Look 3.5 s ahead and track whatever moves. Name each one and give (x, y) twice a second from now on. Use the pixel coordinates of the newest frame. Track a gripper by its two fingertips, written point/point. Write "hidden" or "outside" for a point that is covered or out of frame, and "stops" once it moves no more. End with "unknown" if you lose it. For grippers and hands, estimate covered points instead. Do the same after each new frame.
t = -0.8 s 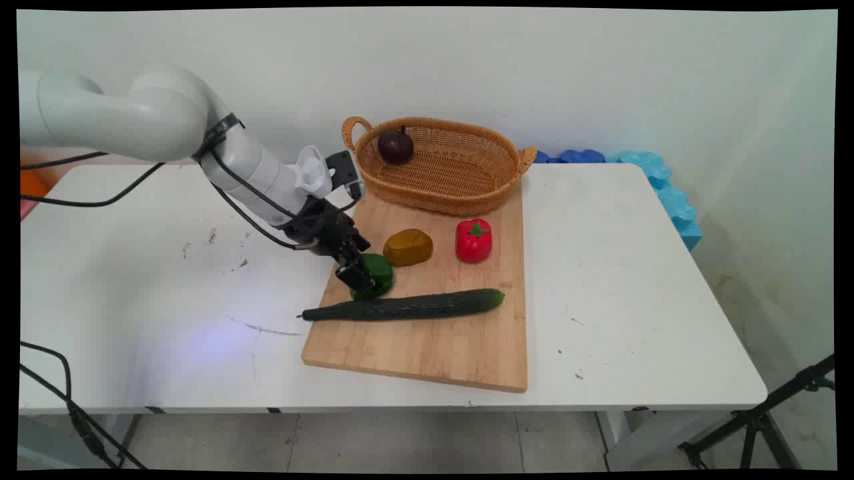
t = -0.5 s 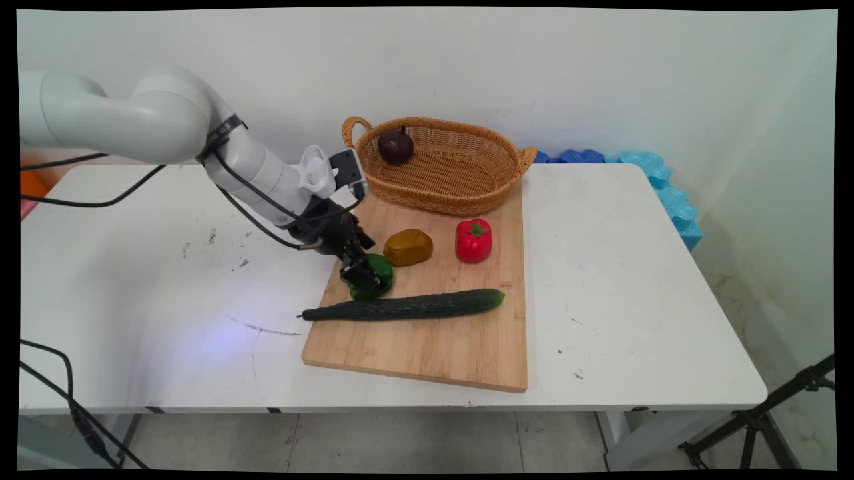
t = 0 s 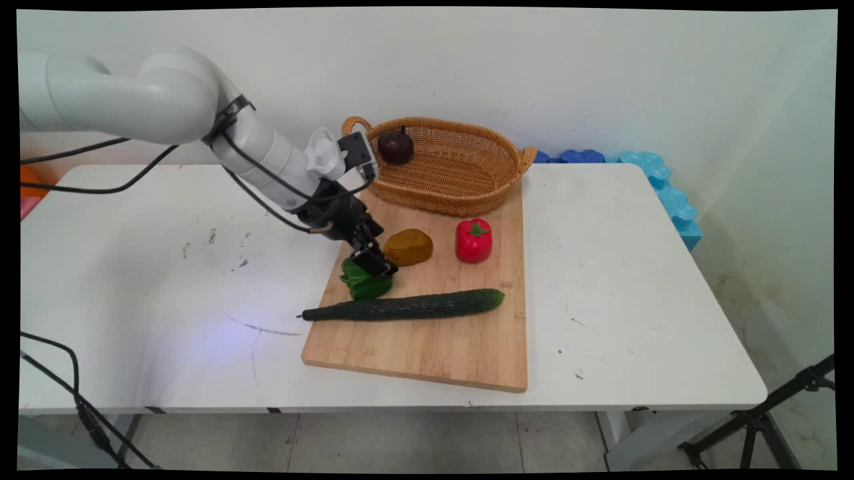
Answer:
brown potato: (408, 247) (408, 247) (409, 248) (412, 245) (420, 219) (429, 189) (438, 170) (448, 152)
black robot gripper: (387, 275)/(396, 268) (397, 263)/(405, 257) (405, 263)/(410, 248) (413, 257)/(415, 237) (421, 231)/(423, 211) (431, 200)/(433, 182) (442, 180)/(444, 163) (453, 160)/(454, 144)

